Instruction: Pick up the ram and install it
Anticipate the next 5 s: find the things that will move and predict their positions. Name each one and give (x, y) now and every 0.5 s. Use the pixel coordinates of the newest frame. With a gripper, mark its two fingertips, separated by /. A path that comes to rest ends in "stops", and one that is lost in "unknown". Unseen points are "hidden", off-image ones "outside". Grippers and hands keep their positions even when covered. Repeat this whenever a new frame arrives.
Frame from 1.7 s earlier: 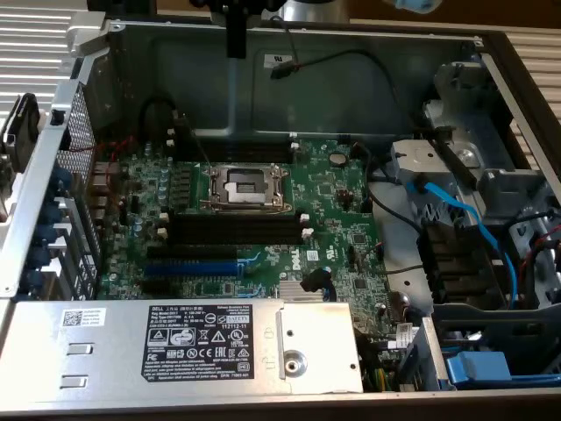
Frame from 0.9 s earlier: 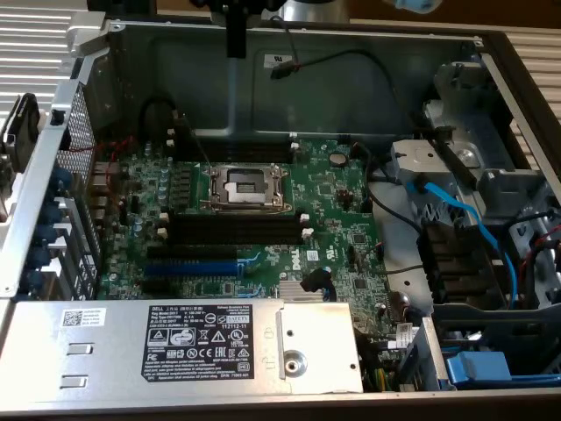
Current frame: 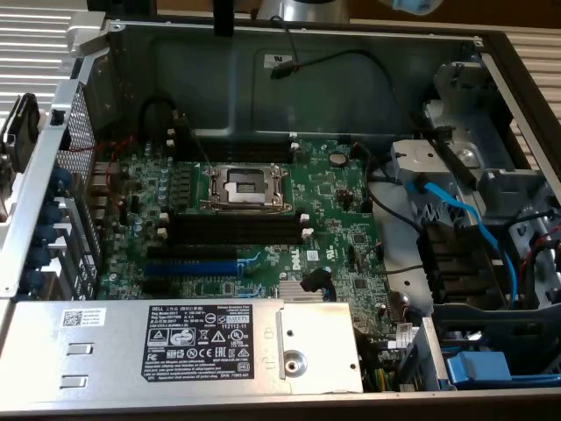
gripper: (224, 30)/(224, 30) (208, 21)/(208, 21) (198, 19)/(198, 19) (187, 17)/(187, 17) (164, 15)/(164, 15) (133, 11)/(133, 11) (101, 8)/(101, 8) (69, 7)/(68, 7) (36, 5)/(35, 5) (3, 3)/(2, 3) outside

